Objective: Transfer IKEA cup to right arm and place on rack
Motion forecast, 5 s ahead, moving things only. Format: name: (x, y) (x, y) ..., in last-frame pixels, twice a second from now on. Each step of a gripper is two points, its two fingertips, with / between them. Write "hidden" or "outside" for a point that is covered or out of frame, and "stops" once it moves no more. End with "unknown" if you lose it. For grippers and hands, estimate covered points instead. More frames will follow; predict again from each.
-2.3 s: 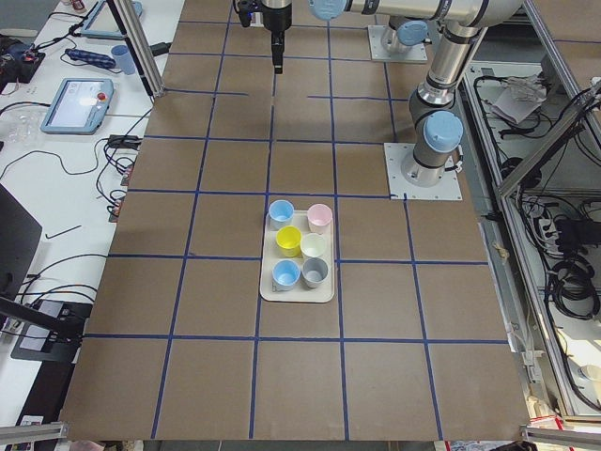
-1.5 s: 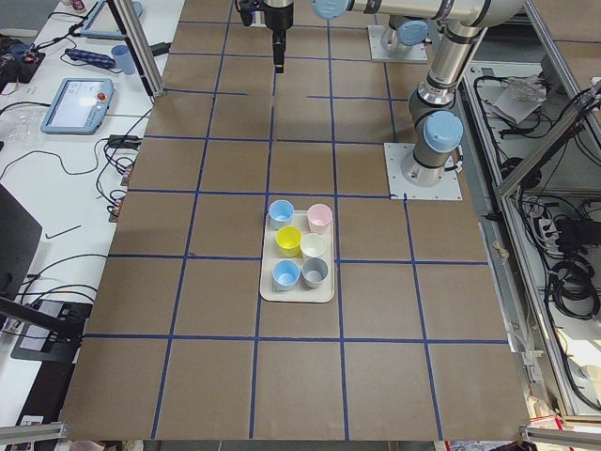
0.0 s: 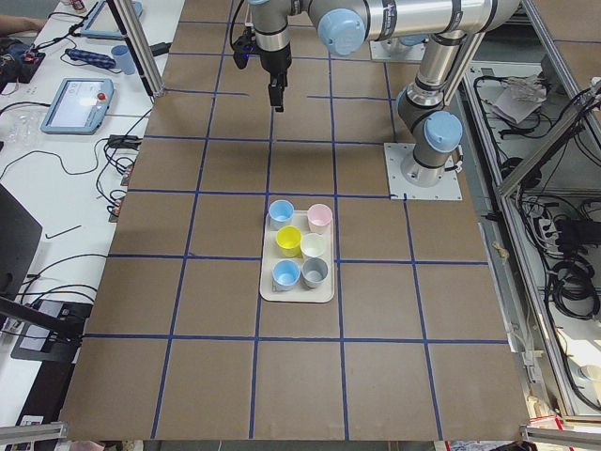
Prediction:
yellow plastic cup: (288, 241) (288, 241) (288, 241) (288, 241) (288, 241) (288, 241) (288, 241) (288, 241) (284, 234) (279, 228) (264, 185)
robot's left gripper: (280, 111)/(284, 88) (270, 159)/(281, 134) (256, 213)/(274, 190) (260, 249)/(280, 227) (264, 255)/(284, 235) (267, 257)/(288, 238) (271, 257)/(285, 245) (275, 253)/(282, 248) (279, 247)/(280, 246) (272, 239)/(273, 238) (253, 194)/(254, 194)

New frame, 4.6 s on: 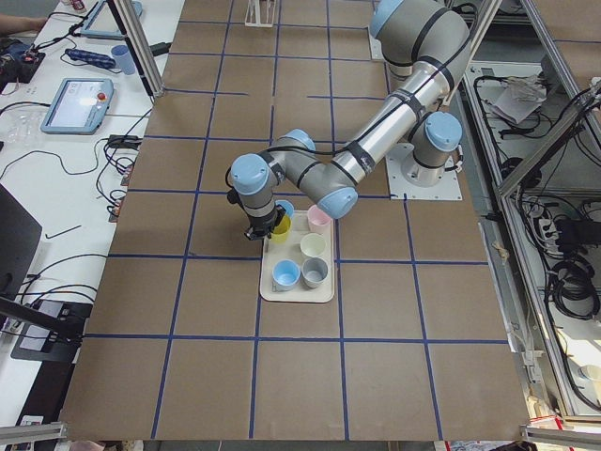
yellow plastic cup: (279, 227) (263, 180) (258, 113) (256, 45) (267, 8) hidden hidden hidden hidden hidden hidden
robot's left gripper: (270, 236)/(271, 236) (252, 188)/(253, 187) (248, 116)/(249, 115) (254, 57)/(255, 56) (264, 13)/(264, 12) outside outside outside outside stops

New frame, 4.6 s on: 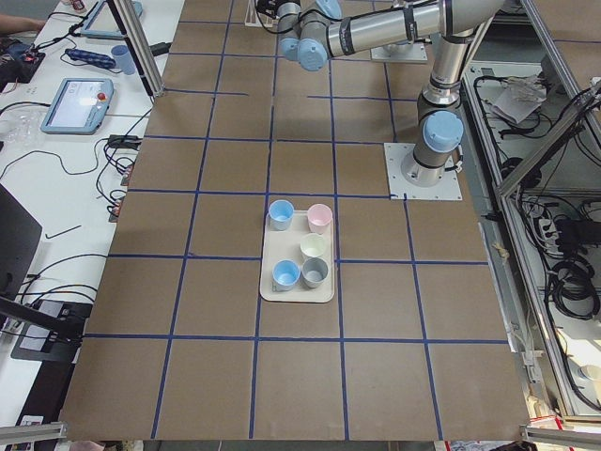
robot's left gripper: outside outside outside outside outside outside (269, 20)/outside (277, 67)/(282, 45) (279, 111)/(284, 90) (269, 110)/(278, 91) (271, 83)/(280, 66)

